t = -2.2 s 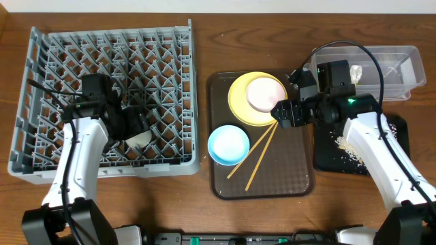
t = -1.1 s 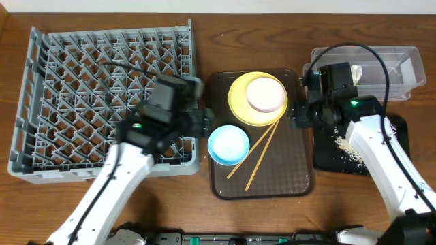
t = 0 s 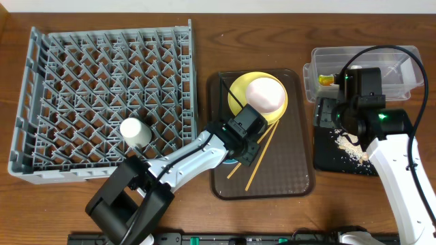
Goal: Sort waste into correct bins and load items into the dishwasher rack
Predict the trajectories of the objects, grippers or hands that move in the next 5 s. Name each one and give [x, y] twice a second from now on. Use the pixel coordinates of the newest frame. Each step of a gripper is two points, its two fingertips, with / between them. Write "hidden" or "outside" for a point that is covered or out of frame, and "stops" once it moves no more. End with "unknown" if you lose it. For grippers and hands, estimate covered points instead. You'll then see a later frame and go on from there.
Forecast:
light blue bowl: [228, 145] hidden hidden hidden [183, 27] [175, 30] [167, 33] [159, 39] [154, 50] [152, 56] [150, 58]
robot's left gripper: [244, 148]/[250, 152] [250, 149]/[251, 150] [238, 109]/[239, 109] [182, 57]/[183, 57] [189, 22]/[190, 22] [167, 12]/[167, 11] [162, 23]/[162, 23] [151, 29]/[151, 29] [139, 40]/[139, 32] [129, 57]/[134, 41] [110, 46]/[128, 30]

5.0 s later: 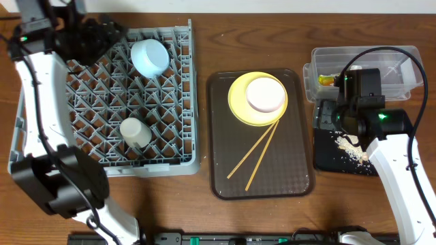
pale pink bowl: [265, 95] [265, 95] hidden hidden hidden [253, 99] [252, 98] [232, 94] [201, 88] [170, 81] [161, 83]
robot's left gripper: [110, 46]/[128, 30] [180, 59]/[211, 58] [251, 83]/[276, 95] [265, 102]/[283, 116] [269, 106]/[274, 110] [267, 111]/[269, 112] [267, 111]/[267, 111] [245, 88]/[246, 88] [188, 62]/[189, 62] [156, 62]/[156, 61] [160, 68]/[160, 68]
robot's right gripper: [316, 112]/[343, 116] [335, 122]/[365, 132] [346, 124]/[380, 139] [348, 125]/[377, 139] stops

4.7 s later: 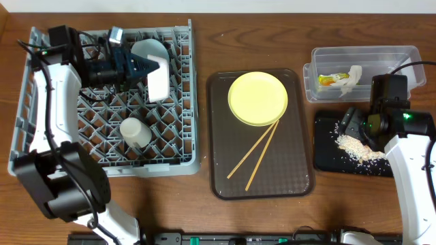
light blue bowl: [150, 58] [150, 58] [150, 58] [150, 61] [160, 71] stops
pale pink bowl: [158, 79] [163, 86] [155, 90] [146, 94] [150, 105] [156, 105] [162, 103] [156, 110] [158, 124] stops
grey dishwasher rack: [109, 102] [109, 102] [108, 102] [106, 105] [112, 112] stops
white cup: [136, 133] [136, 133] [134, 133] [131, 136] [134, 146] stops
robot's left gripper: [158, 66]/[158, 66] [162, 72]/[162, 71] [150, 75]/[150, 75] [131, 87]/[135, 77] [137, 90]/[137, 89] [143, 88]/[144, 87] [149, 89]/[149, 88] [142, 102]/[143, 96] [124, 112]/[133, 99] [144, 82]/[152, 80] [198, 115]/[206, 118]

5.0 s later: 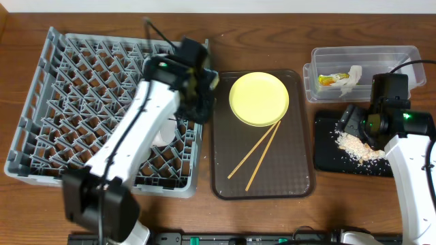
light blue bowl: [161, 73] [161, 73] [161, 73] [161, 71] [158, 62] [149, 55] [144, 50] stops
pale pink bowl: [159, 127] [159, 127] [159, 127] [159, 125] [157, 115] [150, 107] [146, 101] stops
grey dishwasher rack: [113, 114] [113, 114] [113, 114] [113, 112] [112, 105] [104, 99] [99, 94] stops
white cup: [135, 149] hidden hidden hidden hidden hidden hidden hidden hidden [125, 125] [125, 125]
robot's left gripper: [198, 115]/[206, 118] [195, 121]/[202, 123] [191, 123]/[198, 125] [197, 119]/[199, 120] [194, 103]/[196, 104] [181, 95]/[183, 95] [182, 91]/[183, 92] [178, 92]/[186, 93] [153, 104]/[158, 105] [121, 130]/[122, 130] [114, 152]/[115, 152]

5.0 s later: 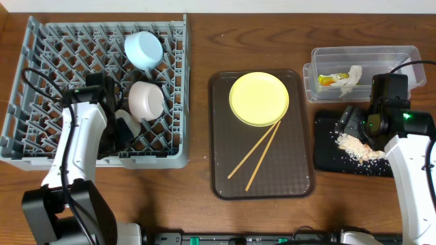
pale pink bowl: [146, 101] [147, 107] [147, 110] [147, 110] [147, 110] hidden [147, 110] stops
white cup: [125, 125] [125, 131] stops
wooden chopstick: [251, 150] [251, 150] [251, 150] [251, 150] [251, 150] [251, 150] [251, 150] [251, 150] [251, 149] [236, 138] [221, 127]
robot's left gripper: [114, 152]/[115, 152] [115, 160]/[116, 160] [115, 164]/[116, 163] [117, 164]/[119, 163] [121, 129]/[131, 124] [198, 112]/[215, 119] [238, 142]/[250, 153] [242, 148]/[253, 159] [247, 152]/[248, 154] [243, 157]/[244, 158] [234, 145]/[234, 145]

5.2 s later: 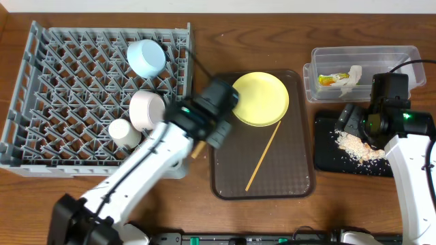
wooden chopstick: [215, 122] [178, 91] [175, 101] stops
wooden chopstick: [263, 156] [263, 156] [263, 156] [263, 156] [263, 156] [263, 156] [260, 155] [257, 155] [228, 129] [183, 103] [180, 103]
robot's left gripper: [211, 125]/[212, 125] [176, 99]/[177, 99] [170, 100]/[182, 103] [207, 105]/[218, 110] [255, 143]/[265, 150] [257, 155]/[266, 162] [261, 157]/[263, 158] [256, 161]/[257, 161] [216, 103]/[217, 103] [170, 93]/[171, 93] [167, 95]/[180, 97]

